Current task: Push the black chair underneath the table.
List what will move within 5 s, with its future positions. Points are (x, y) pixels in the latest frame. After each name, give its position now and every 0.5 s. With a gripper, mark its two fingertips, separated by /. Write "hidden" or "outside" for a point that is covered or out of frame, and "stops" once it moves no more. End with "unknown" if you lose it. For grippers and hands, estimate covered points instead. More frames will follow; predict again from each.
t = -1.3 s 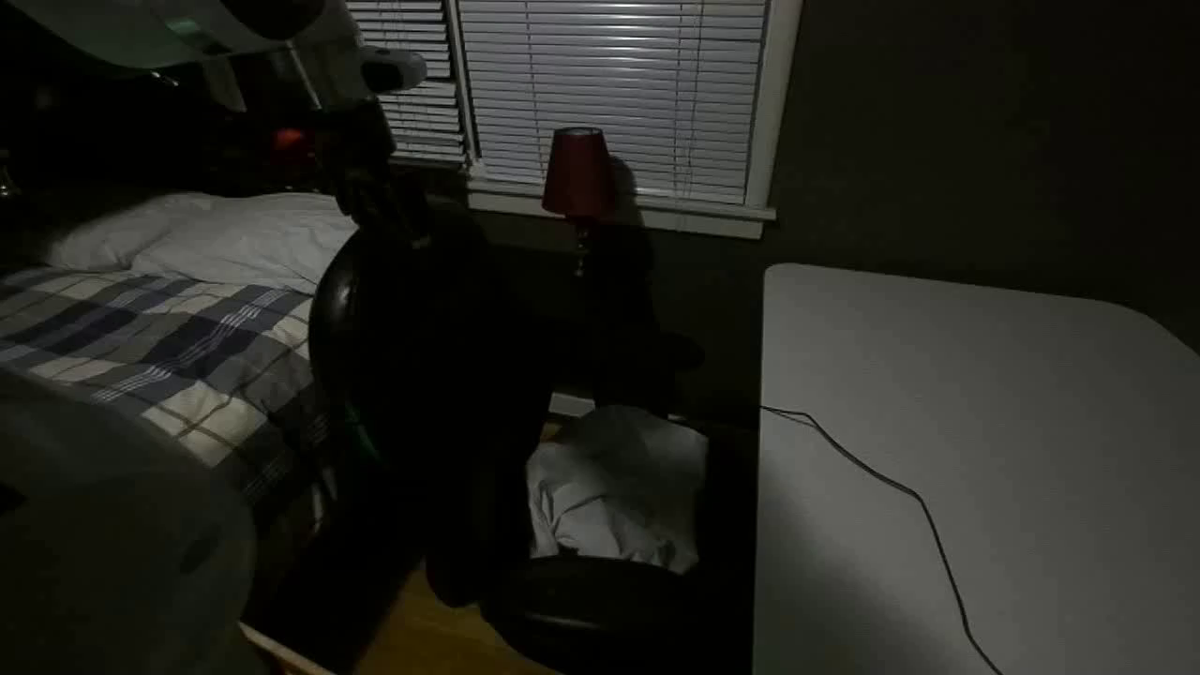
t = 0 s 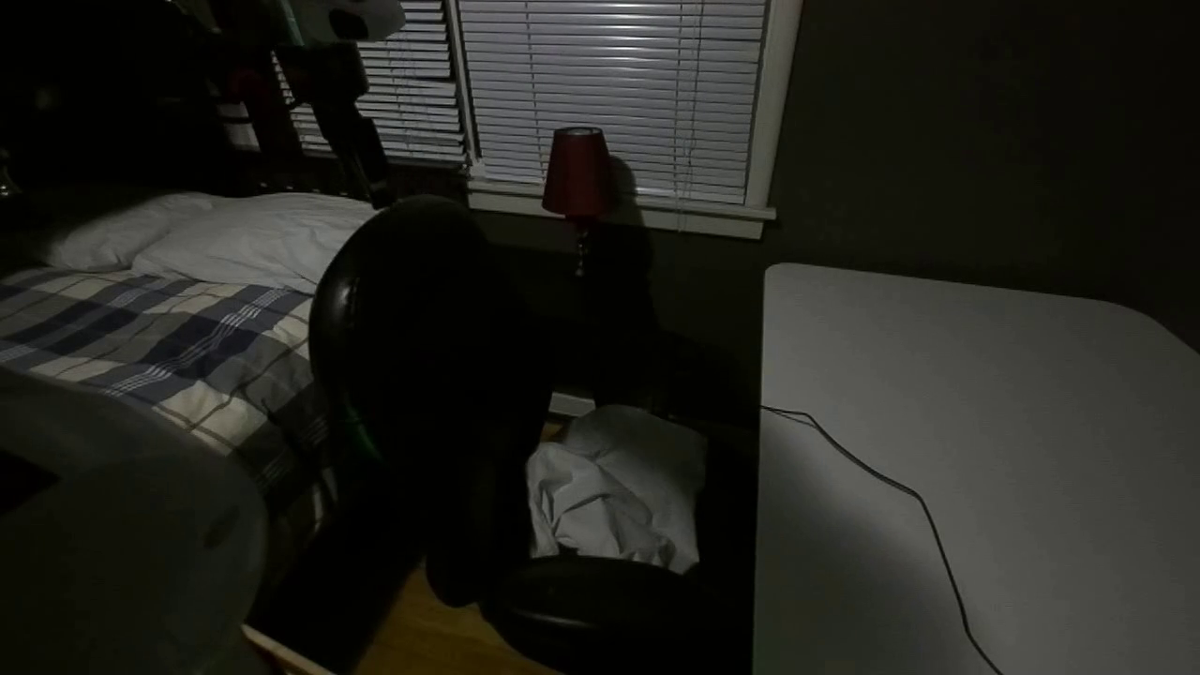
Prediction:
black office chair: (497, 441) (497, 441) (497, 441) (497, 441) (500, 442) (520, 449) (559, 456) (601, 463) (642, 471) (668, 477) (686, 482)
gripper: (385, 204)/(358, 178) (348, 208)/(347, 178) (326, 218)/(350, 189) (345, 229)/(377, 199) (364, 257)/(396, 228) (382, 258)/(416, 230) (426, 260)/(456, 233) (476, 250)/(496, 222) (520, 251)/(532, 223) (584, 245)/(585, 218) (593, 207)/(579, 182)

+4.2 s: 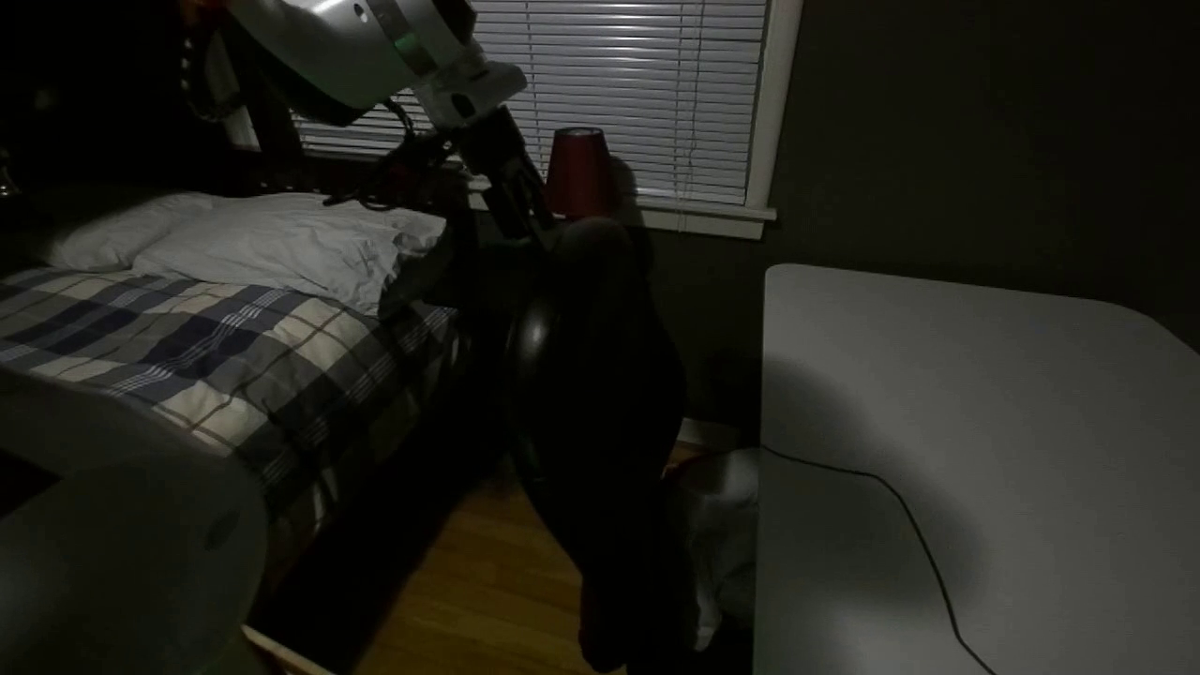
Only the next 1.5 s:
black office chair: (658, 474) (675, 479) (693, 483) (709, 487)
gripper: (543, 255)/(551, 226) (606, 228)/(600, 201) (559, 191)/(540, 168) (493, 191)/(460, 171)

